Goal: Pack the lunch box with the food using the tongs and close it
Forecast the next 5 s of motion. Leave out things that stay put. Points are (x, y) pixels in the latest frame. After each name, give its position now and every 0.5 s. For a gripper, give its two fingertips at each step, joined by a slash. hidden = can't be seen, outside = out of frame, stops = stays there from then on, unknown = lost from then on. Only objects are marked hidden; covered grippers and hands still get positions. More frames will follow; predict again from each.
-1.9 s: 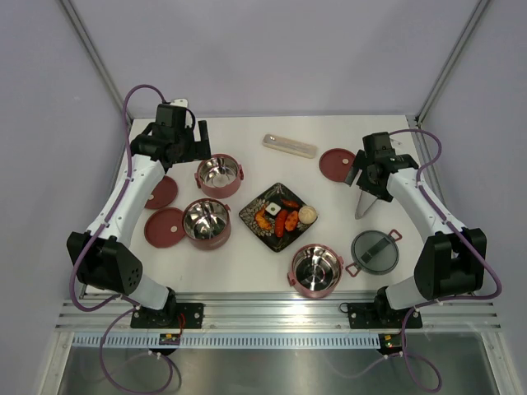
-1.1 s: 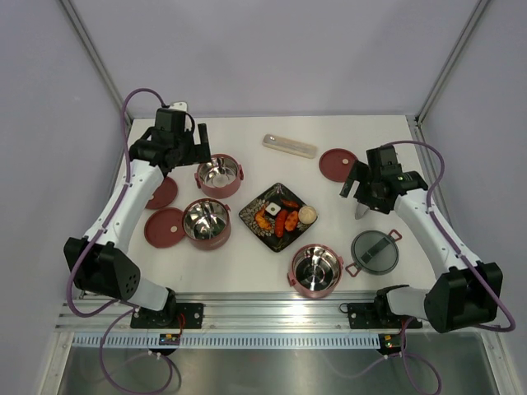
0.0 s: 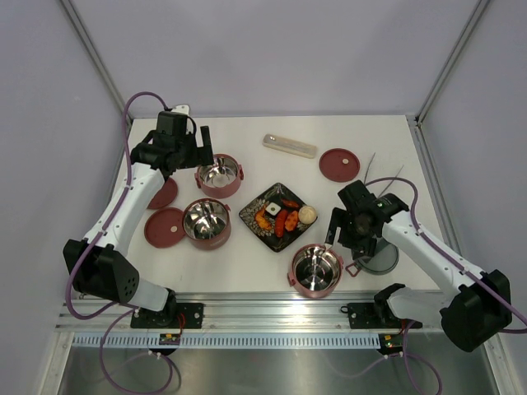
pink steel-lined lunch bowl: (315, 271) (315, 271) (315, 258) (318, 252) (320, 248) stops
robot's right gripper: (328, 248)/(353, 256) (334, 264)/(345, 268) (339, 259)/(343, 260) (340, 252)/(344, 253) (345, 249)/(347, 249) (342, 242)/(352, 244) (339, 215)/(358, 221) (357, 197)/(380, 210) (360, 190)/(382, 200) (368, 189)/(373, 191) (374, 173)/(380, 176)

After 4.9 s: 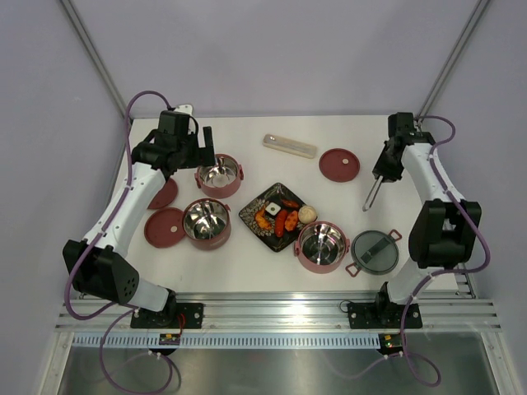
metal tongs: (379, 182) (355, 190) (347, 190) (340, 194) (334, 199) (329, 204) (327, 209) (327, 207) (330, 202) (336, 213) (341, 231)
white steamed bun: (307, 215) (307, 215) (307, 215) (307, 215) (307, 215) (307, 215) (307, 214) (305, 209) (304, 198) (310, 205) (314, 221)
robot's right gripper: (377, 178)/(383, 180) (348, 191)/(361, 195) (345, 186)/(357, 188) (332, 200)/(345, 200) (322, 207)/(336, 206) (320, 211)/(335, 210) (321, 216)/(334, 215) (327, 213)/(327, 213) (326, 203)/(326, 203) (335, 219)/(335, 219) (339, 234)/(339, 234)

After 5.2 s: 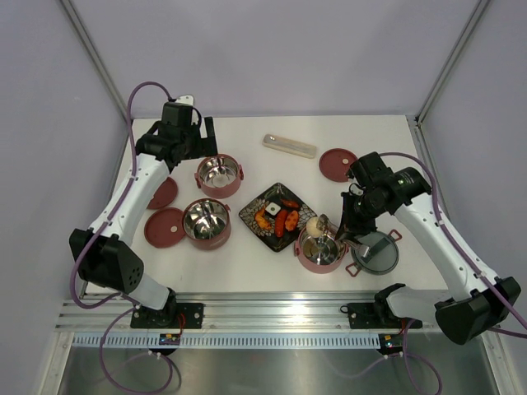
pink steel-lined lunch bowl: (207, 224) (207, 224) (207, 224) (207, 224) (207, 224) (207, 224) (207, 224) (207, 224) (207, 224) (212, 221) (222, 215)
metal tongs: (342, 236) (342, 238) (342, 239) (342, 239) (340, 233) (333, 213) (324, 208) (316, 217) stops
white steamed bun: (315, 227) (316, 232) (317, 237) (317, 242) (318, 246) stops
robot's left gripper: (183, 152)/(213, 148) (185, 149)/(214, 146) (186, 150)/(216, 147) (186, 150)/(216, 147) (186, 150)/(216, 147) (186, 150)/(215, 147) (186, 154)/(215, 149) (183, 160)/(213, 155) (166, 214)/(193, 200) (189, 230)/(213, 214) (197, 225)/(221, 210)
robot's right gripper: (340, 239)/(340, 239) (340, 244)/(340, 244) (340, 245)/(341, 245) (335, 244)/(345, 245) (334, 238)/(344, 240) (323, 204)/(333, 205) (316, 212)/(327, 212) (310, 225)/(321, 225) (308, 224)/(319, 224) stops

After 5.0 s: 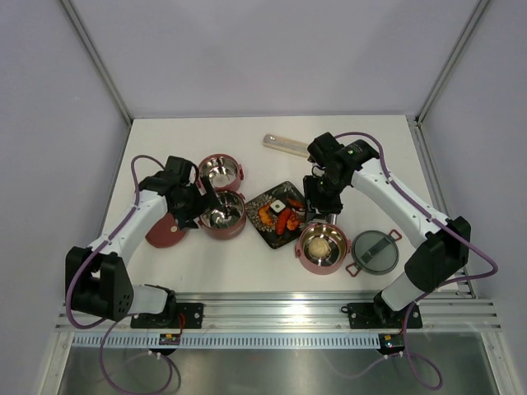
metal tongs: (312, 216) (305, 215) (298, 218) (298, 220) (298, 222) (294, 218) (295, 208) (293, 198) (277, 182) (257, 172) (239, 171)
red sausage: (282, 221) (282, 221) (282, 221) (282, 221) (283, 219) (286, 218) (285, 212) (280, 198) (259, 179) (236, 167) (219, 166)
robot's left gripper: (198, 225)/(222, 210) (186, 199)/(212, 186) (181, 192)/(208, 179) (182, 191)/(209, 178) (183, 191)/(209, 178) (183, 190)/(210, 177) (184, 191)/(210, 178) (179, 192)/(206, 177) (174, 191)/(200, 175) stops
robot's right gripper: (306, 222)/(318, 222) (299, 218)/(312, 219) (291, 223)/(304, 223) (292, 227)/(306, 227) (290, 228)/(305, 228) (293, 224)/(303, 224) (292, 216)/(301, 216) (290, 205)/(299, 205) (268, 179)/(277, 179) (250, 174)/(258, 173) (236, 177)/(244, 176)

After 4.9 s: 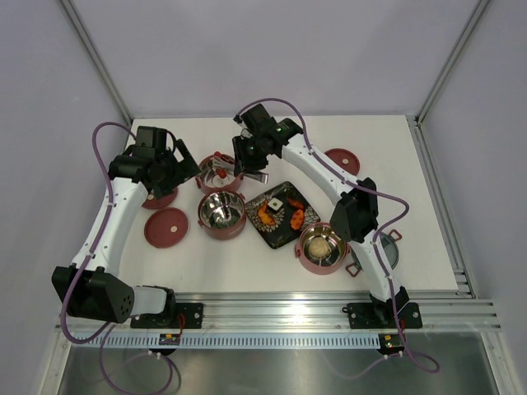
metal tongs: (240, 170) (238, 173) (238, 173) (245, 170) (276, 175) (294, 198) (293, 205) (292, 213) (290, 217) stops
red sausage: (219, 165) (218, 170) (217, 174) stops
robot's right gripper: (237, 175)/(244, 173) (235, 180)/(242, 178) (232, 180)/(243, 178) (236, 170)/(246, 167) (270, 179)/(280, 177) (289, 209)/(300, 208) (287, 222)/(298, 219) (284, 222)/(296, 218) (283, 224)/(296, 219) (281, 225)/(294, 219) (283, 223)/(291, 219)

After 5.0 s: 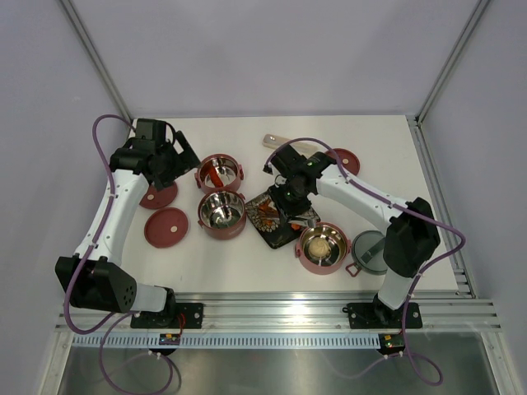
metal tongs: (287, 217) (289, 213) (285, 210) (264, 206) (254, 208) (253, 207) (287, 186) (300, 194) (307, 209) (309, 215) (307, 219)
orange fried shrimp: (264, 213) (266, 211) (260, 209) (234, 206) (224, 209) (219, 218) stops
robot's right gripper: (283, 223)/(291, 219) (284, 220)/(291, 216) (284, 212)/(292, 209) (258, 201)/(265, 197) (248, 216)/(255, 211) (245, 215)/(254, 208) (272, 191)/(282, 187) (312, 210)/(322, 208) (309, 218)/(320, 218) (306, 221)/(320, 220) (302, 224)/(317, 223)

